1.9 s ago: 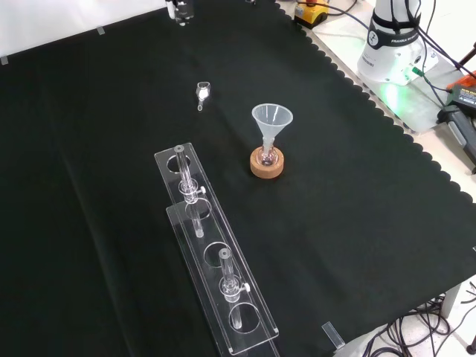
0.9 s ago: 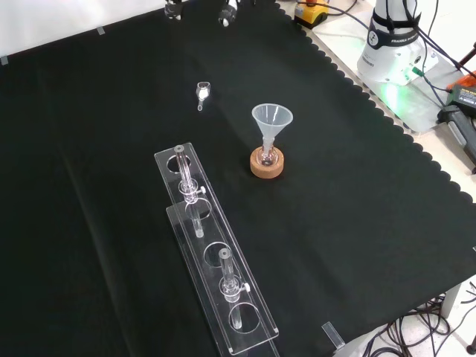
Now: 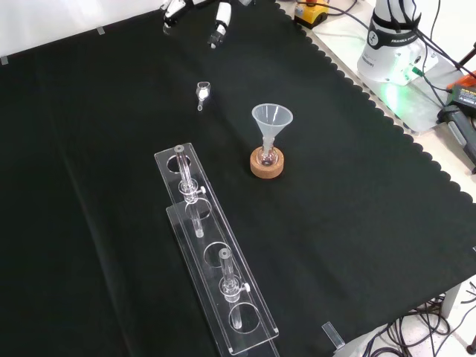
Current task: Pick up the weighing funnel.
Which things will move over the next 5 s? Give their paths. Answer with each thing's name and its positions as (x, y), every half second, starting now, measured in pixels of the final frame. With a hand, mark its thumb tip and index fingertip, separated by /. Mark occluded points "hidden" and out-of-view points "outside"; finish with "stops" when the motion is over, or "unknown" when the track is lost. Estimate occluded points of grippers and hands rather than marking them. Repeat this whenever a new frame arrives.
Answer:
five-fingered robot hand: (213, 48)/(168, 33) (211, 60)/(169, 49) (214, 75)/(173, 64) (217, 87)/(177, 75) (219, 92)/(181, 82) (223, 99)/(186, 91) (223, 99)/(193, 91) (223, 99)/(195, 92) (221, 98)/(195, 90) (218, 96)/(196, 88) (215, 94)/(196, 85)

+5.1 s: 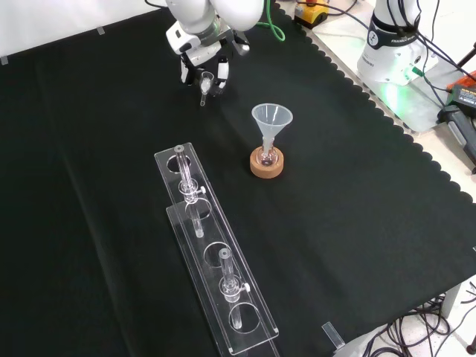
small glass weighing funnel: (206, 86) (207, 81) (207, 79) (207, 79) (207, 79) (207, 79) (207, 79) (210, 79) (212, 80) (213, 80) (207, 66)
five-fingered robot hand: (215, 94)/(196, 84) (211, 77)/(197, 71) (207, 70)/(189, 65) (207, 72)/(175, 64) (214, 67)/(176, 62) (222, 72)/(181, 71) (224, 81)/(186, 79) (224, 82)/(201, 77) (225, 83)/(206, 78) (226, 82)/(205, 77) (220, 69)/(199, 63)

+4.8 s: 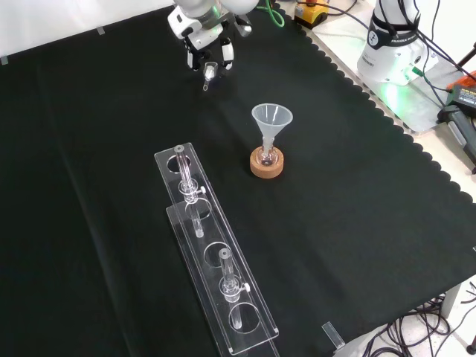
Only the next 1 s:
small glass weighing funnel: (210, 74) (203, 56) (203, 50)
five-fingered robot hand: (222, 75)/(202, 70) (216, 60)/(195, 52) (216, 53)/(194, 45)

